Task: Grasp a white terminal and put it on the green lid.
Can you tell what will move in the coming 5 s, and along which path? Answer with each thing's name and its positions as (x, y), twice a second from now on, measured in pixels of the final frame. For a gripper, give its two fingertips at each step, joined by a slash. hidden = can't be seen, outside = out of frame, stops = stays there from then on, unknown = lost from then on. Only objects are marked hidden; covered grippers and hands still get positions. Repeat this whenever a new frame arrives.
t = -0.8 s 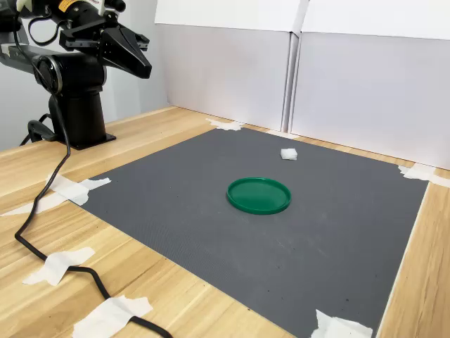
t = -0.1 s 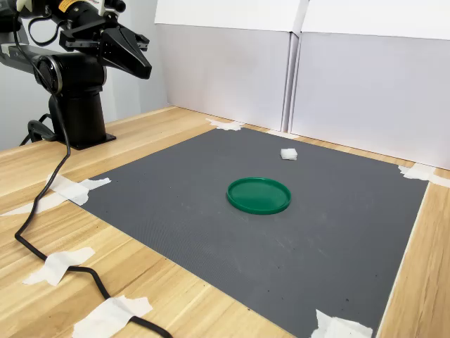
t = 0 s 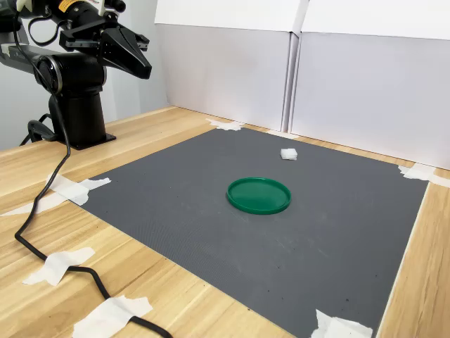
black robot gripper: (148, 73)/(150, 72) (148, 73)/(150, 72) (161, 53)/(159, 51) (190, 50)/(187, 49) (237, 49)/(234, 47) (264, 59)/(253, 60) (285, 73)/(267, 72) (297, 96)/(279, 91) (302, 126)/(284, 119) (300, 151)/(283, 141) (299, 156)/(283, 144)

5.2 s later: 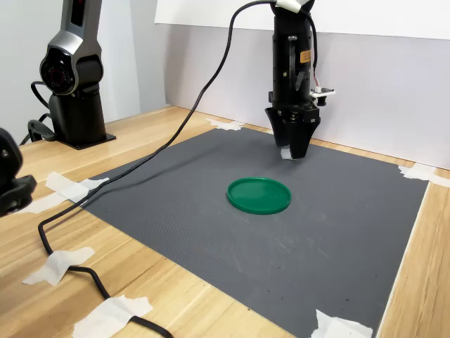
white terminal: (289, 154) (289, 154) (289, 151) (290, 106) (266, 146) (251, 180) (254, 187) (255, 191) stops
black robot gripper: (299, 158)/(283, 146) (299, 159)/(284, 148) (294, 156)/(285, 149) (299, 113)/(286, 106) (272, 154)/(263, 146) (257, 188)/(249, 178) (263, 189)/(253, 176) (271, 183)/(257, 168) outside outside (165, 37)/(163, 37)

